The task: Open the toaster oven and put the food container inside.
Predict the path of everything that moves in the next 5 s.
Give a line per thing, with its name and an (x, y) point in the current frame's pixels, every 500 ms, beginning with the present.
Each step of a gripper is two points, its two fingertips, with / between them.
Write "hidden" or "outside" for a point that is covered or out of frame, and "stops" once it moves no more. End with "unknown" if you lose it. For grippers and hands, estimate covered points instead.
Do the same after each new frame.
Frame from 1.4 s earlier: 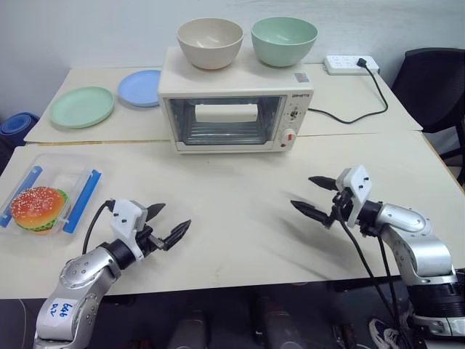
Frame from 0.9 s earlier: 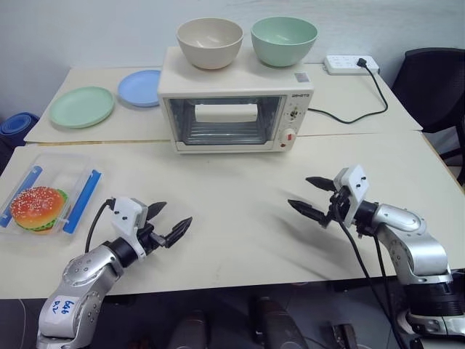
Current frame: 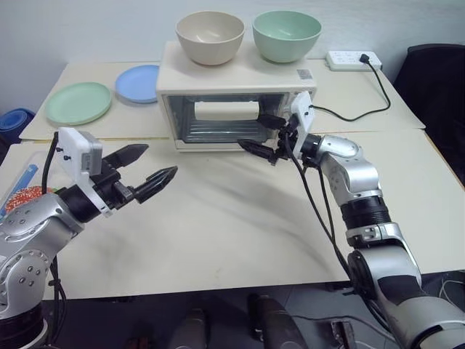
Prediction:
glass toaster oven door with white handle: (225, 121) (223, 134) (222, 141) (224, 155) (226, 169) (226, 173) stops
clear food container with blue clips holding a burger: (47, 195) (47, 195) (47, 195) (47, 195) (47, 195) (47, 195) (47, 195) (47, 195) (44, 194) (50, 188) (121, 180)
left gripper: (149, 145)/(178, 167) (135, 113)/(165, 130) (162, 113)/(171, 118) (180, 142)/(183, 144) (184, 170)/(187, 172) (153, 179)/(161, 183) (77, 215)/(109, 206) (11, 237)/(40, 229) (20, 225)/(31, 223) (31, 215)/(36, 214) (90, 192)/(93, 193)
right gripper: (254, 116)/(238, 141) (249, 135)/(231, 162) (248, 145)/(229, 172) (285, 171)/(268, 197) (300, 179)/(287, 207) (278, 160)/(271, 193) (254, 151)/(253, 186) (245, 152)/(245, 187) (249, 157)/(246, 192) (258, 158)/(253, 191) (280, 153)/(273, 184)

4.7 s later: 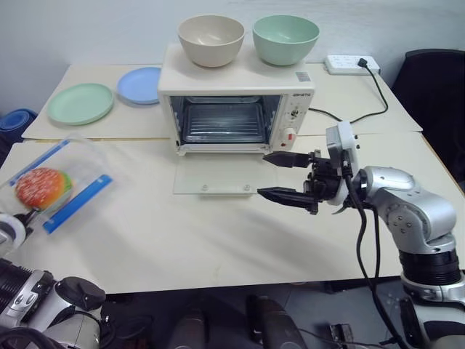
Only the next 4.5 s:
glass toaster oven door with white handle: (226, 174) (226, 174) (226, 174) (226, 174) (226, 174) (226, 174) (226, 174) (226, 174) (226, 174) (223, 164)
clear food container with blue clips holding a burger: (53, 185) (166, 177) (202, 166) (216, 162) (230, 159) (226, 147) (224, 132) (222, 121) stops
left gripper: (34, 212)/(39, 210) (126, 178)/(129, 181) (163, 175)/(165, 178) (179, 183)/(181, 186) (195, 191)/(198, 194) (195, 175)/(198, 178) (191, 151)/(194, 154) (174, 132)/(179, 141) (105, 133)/(121, 169) (102, 130)/(119, 168)
right gripper: (262, 158)/(256, 190) (292, 151)/(283, 179) (287, 165)/(279, 186) (279, 183)/(274, 195) (270, 201)/(269, 204) (261, 186)/(260, 188) (258, 169)/(256, 171) (258, 163)/(257, 165) (275, 202)/(273, 204) (266, 170)/(264, 172)

